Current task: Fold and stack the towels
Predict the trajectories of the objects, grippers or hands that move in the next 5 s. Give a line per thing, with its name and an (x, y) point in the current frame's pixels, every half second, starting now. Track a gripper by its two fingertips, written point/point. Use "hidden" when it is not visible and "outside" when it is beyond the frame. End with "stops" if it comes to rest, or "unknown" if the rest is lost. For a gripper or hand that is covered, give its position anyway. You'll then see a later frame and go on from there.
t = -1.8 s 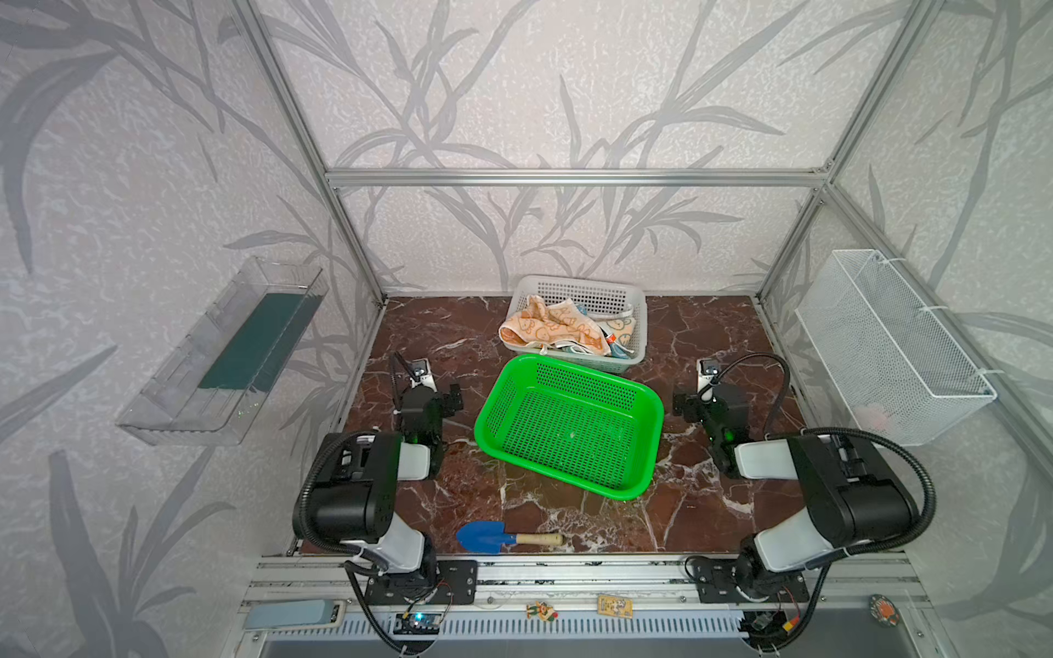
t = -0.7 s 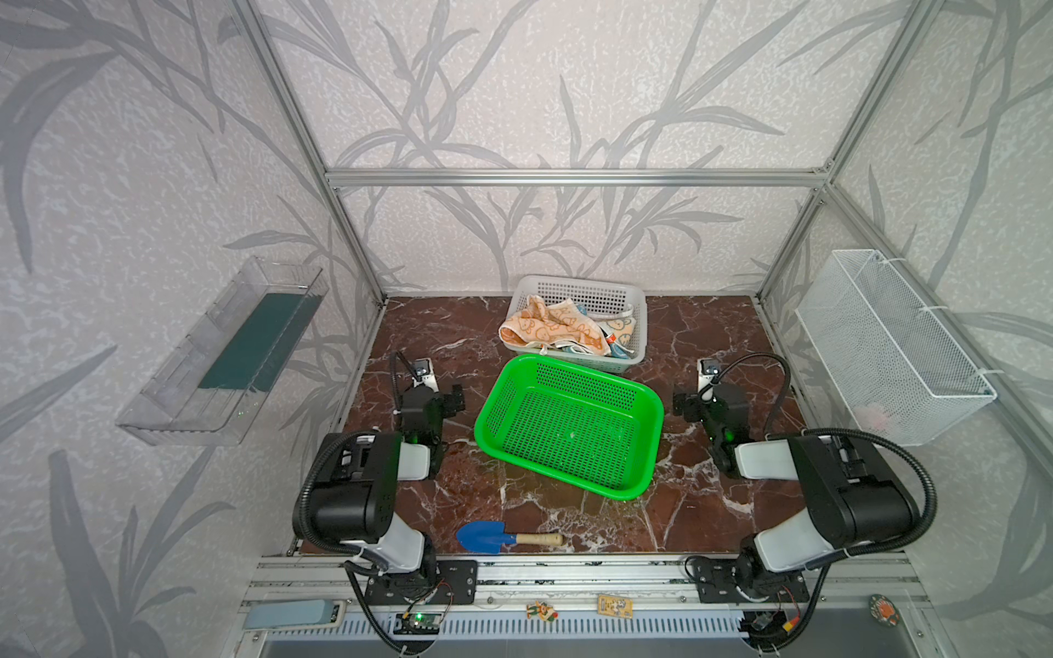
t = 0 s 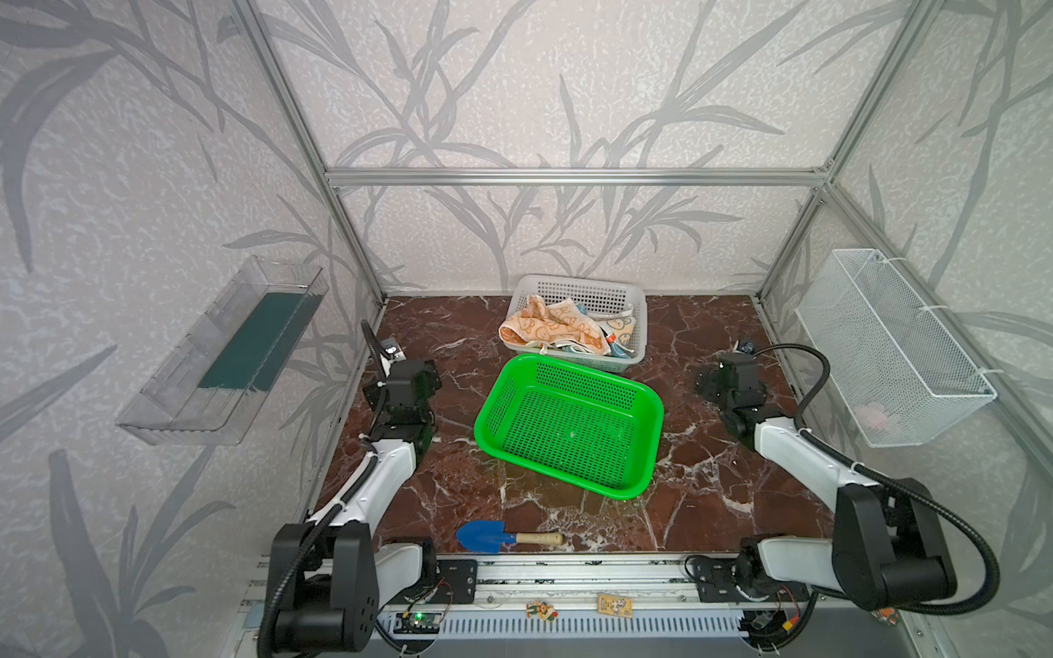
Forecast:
green plastic basket: (569, 424) (565, 423) (560, 422) (546, 419) (498, 405) (477, 401) (464, 398) stops
white plastic basket: (574, 321) (574, 321) (574, 321) (574, 321) (574, 321) (574, 321) (574, 321) (576, 321) (610, 323) (666, 333) (706, 348)
orange bunny-print towel: (551, 326) (551, 326) (551, 326) (551, 326) (551, 326) (551, 326) (551, 326) (551, 326) (576, 317) (627, 313) (672, 323)
robot's left gripper: (376, 377)/(419, 361) (418, 401)/(459, 380) (442, 420)/(480, 399) (451, 416)/(489, 396) (448, 418)/(486, 397) (447, 416)/(486, 396) (459, 409)/(496, 390) (471, 405)/(508, 388) (476, 407)/(514, 391) (479, 407)/(517, 392) (510, 388)/(549, 379)
robot's right gripper: (707, 372)/(749, 385) (678, 407)/(720, 417) (640, 434)/(676, 438) (611, 434)/(628, 436) (561, 408)/(574, 410) (527, 380)/(553, 382) (579, 354)/(613, 337) (587, 379)/(605, 356) (600, 364)/(607, 357) (639, 372)/(644, 369) (679, 386)/(687, 384)

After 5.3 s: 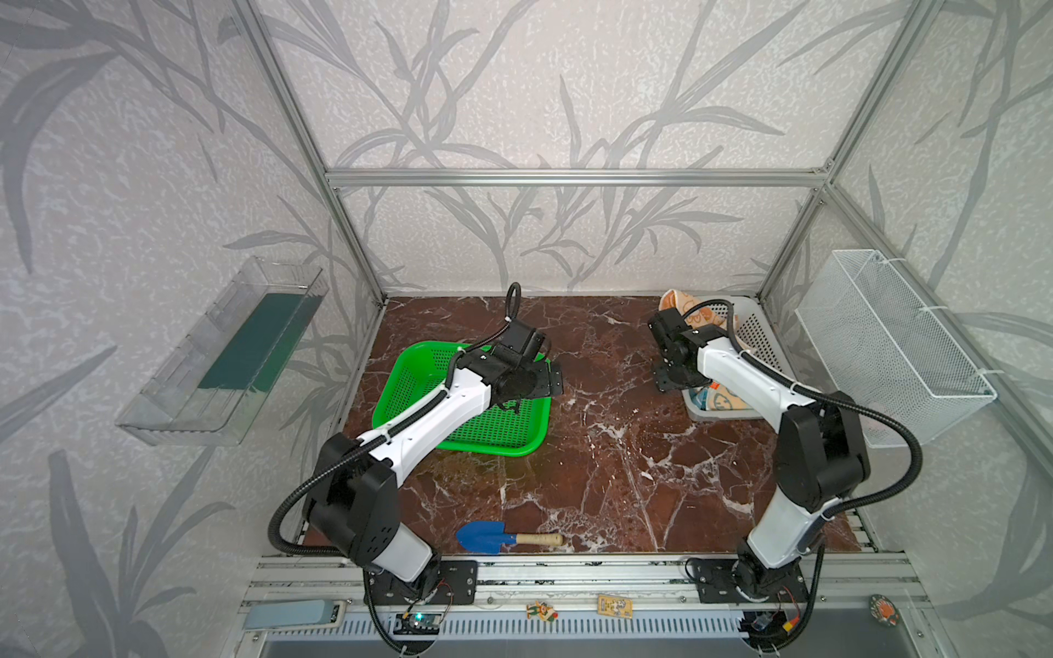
green plastic basket: (464, 398) (464, 398) (455, 394) (437, 370) (426, 336) (422, 326) stops
robot's left gripper: (518, 387)/(559, 382) (526, 398)/(562, 401) (523, 407)/(539, 410) (513, 377)/(517, 378) (499, 336)/(502, 337) (493, 329)/(496, 330) (483, 324)/(495, 328) (476, 313)/(511, 321) (539, 306)/(576, 322) (594, 352)/(628, 377) (618, 353)/(656, 378)
robot's right gripper: (664, 384)/(696, 378) (647, 379)/(688, 376) (637, 378)/(677, 377) (625, 381)/(664, 379) (618, 368)/(656, 365) (614, 366)/(651, 363) (612, 367)/(649, 365) (622, 368)/(660, 365) (690, 364)/(734, 374) (711, 378)/(752, 395) (713, 384)/(737, 395)

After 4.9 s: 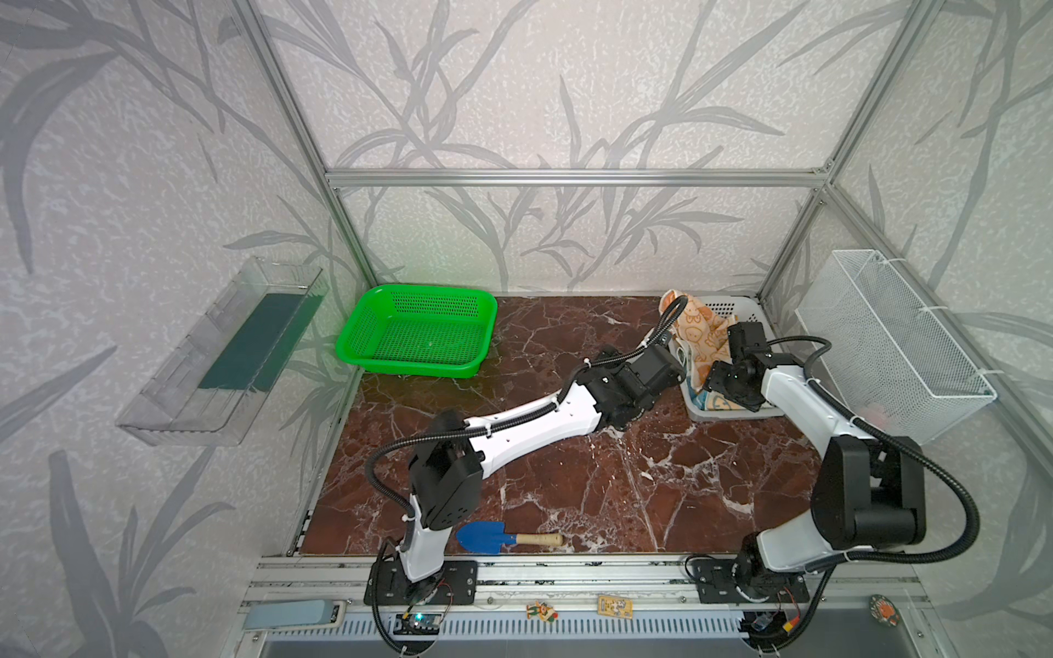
orange bunny-print towel: (699, 329) (699, 329) (699, 329) (699, 329) (699, 329) (695, 324) (690, 318) (686, 313) (623, 306) (654, 291) (676, 337)
blue patterned towel: (706, 387) (706, 387) (706, 387) (706, 387) (706, 384) (708, 367) (709, 346) (712, 341) (651, 336) (667, 331) (691, 358)
robot's left gripper: (612, 352)/(649, 377) (622, 364)/(659, 392) (624, 361)/(662, 389) (622, 363)/(659, 392) (619, 366)/(655, 393) (596, 355)/(636, 377) (574, 353)/(617, 370) (569, 357)/(612, 371) (527, 350)/(572, 354) (529, 355)/(573, 360) (543, 357)/(585, 362)
robot's right gripper: (712, 384)/(742, 398) (720, 386)/(724, 388) (711, 381)/(725, 389) (706, 385)/(717, 391) (714, 383)/(716, 384) (717, 357)/(718, 358) (716, 302)/(718, 303) (697, 285)/(699, 286) (629, 270)/(631, 270) (690, 254)/(691, 254) (744, 311)/(746, 311)

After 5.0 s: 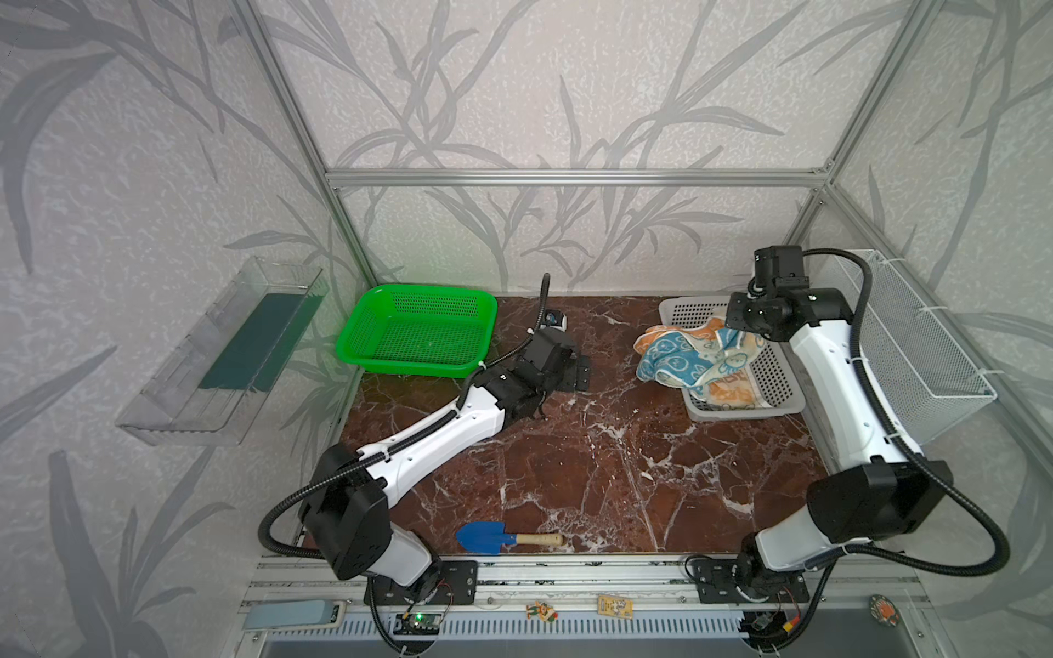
orange bunny-print towel: (678, 341) (676, 341) (675, 342) (673, 342) (673, 346) (673, 347) (679, 351) (678, 352) (656, 329) (571, 303) (587, 387)
blue patterned towel: (693, 360) (700, 370) (708, 379) (709, 383) (729, 386) stops
robot's left gripper: (543, 357)/(586, 362) (543, 358)/(586, 363) (544, 360)/(587, 365) (538, 367)/(581, 372) (538, 368)/(581, 373) (543, 368)/(585, 373) (540, 368)/(582, 373) (533, 368)/(575, 373) (533, 368)/(575, 372) (499, 356)/(545, 357) (482, 370)/(528, 367)
robot's right gripper: (743, 317)/(745, 317) (718, 339)/(757, 345) (647, 355)/(685, 354) (644, 360)/(670, 348) (724, 357)/(728, 356) (709, 358)/(749, 354) (637, 327)/(677, 321) (659, 334)/(668, 332) (647, 300)/(649, 299) (621, 274)/(624, 273) (612, 360)/(649, 356)

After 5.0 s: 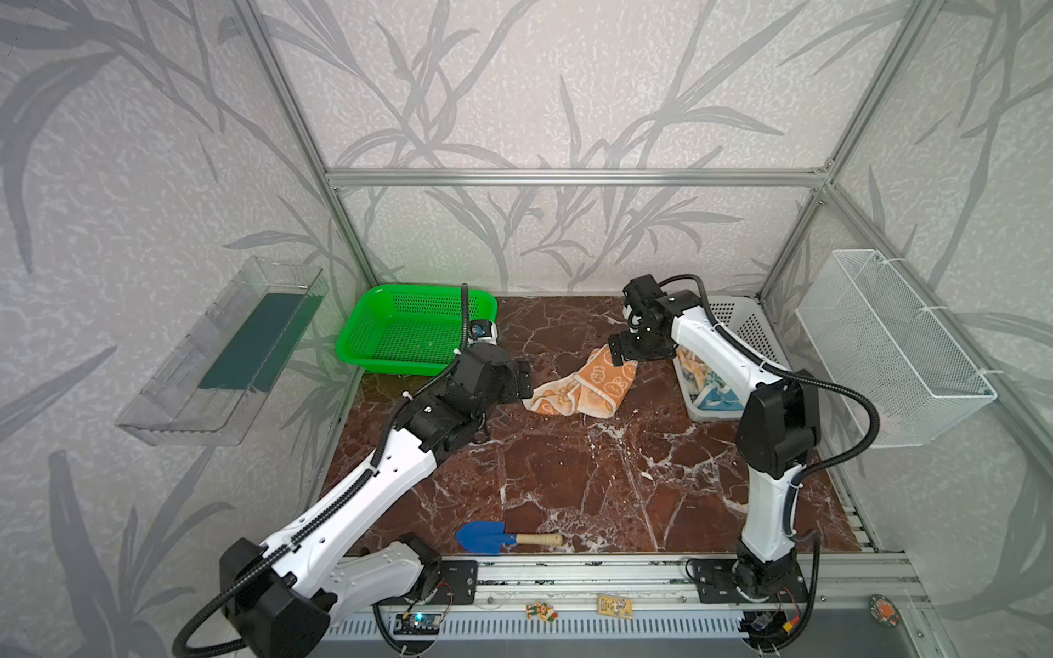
orange bunny-print towel: (587, 387) (584, 392) (584, 393) (600, 374) (608, 384) (605, 378) (607, 379) (614, 395) stops
robot's left gripper: (481, 368)/(526, 366) (492, 390)/(535, 386) (499, 398)/(541, 393) (502, 401)/(543, 396) (499, 404)/(540, 398) (496, 407)/(537, 401) (500, 413)/(540, 407) (533, 427)/(563, 423) (545, 459)/(571, 461) (545, 456)/(568, 458) (534, 448)/(555, 446)
robot's right gripper: (613, 360)/(650, 356) (587, 393)/(618, 383) (612, 390)/(615, 389) (645, 330)/(658, 327) (593, 382)/(625, 375) (566, 400)/(594, 396) (591, 408)/(594, 407) (639, 435)/(640, 435) (628, 419)/(629, 419) stops

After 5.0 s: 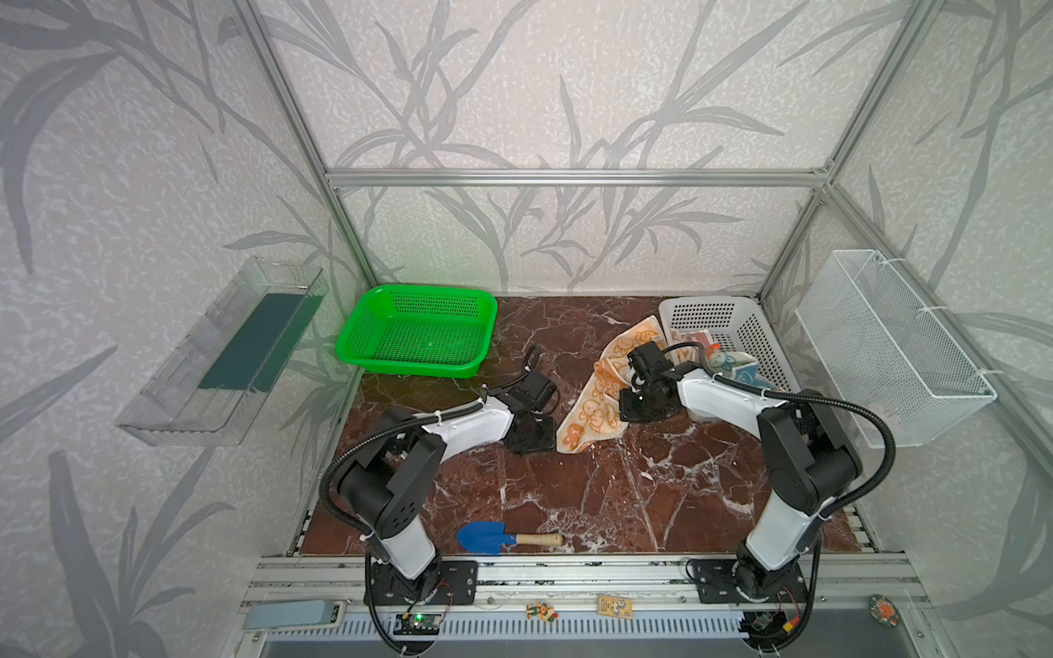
orange bunny-print towel: (612, 387) (612, 387) (612, 387) (590, 343) (580, 336) (578, 356) (574, 364) (569, 368) (568, 370) (567, 382) (566, 400)
robot's left gripper: (535, 448)/(556, 446) (554, 445)/(567, 444) (560, 444)/(561, 444) (520, 319)/(521, 318) (502, 254)/(503, 253) (483, 275)/(484, 275) (515, 291)/(516, 291) (520, 302)/(521, 302) (515, 293)/(516, 292) (517, 329)/(518, 328) (512, 393)/(513, 393)
robot's right gripper: (624, 417)/(625, 417) (625, 416)/(626, 416) (627, 413)/(628, 413) (626, 320)/(627, 320) (647, 244)/(649, 244) (673, 279)/(674, 278) (638, 288)/(639, 288) (620, 311)/(621, 311) (624, 298)/(625, 298) (618, 339)/(619, 340) (615, 395)/(616, 395)

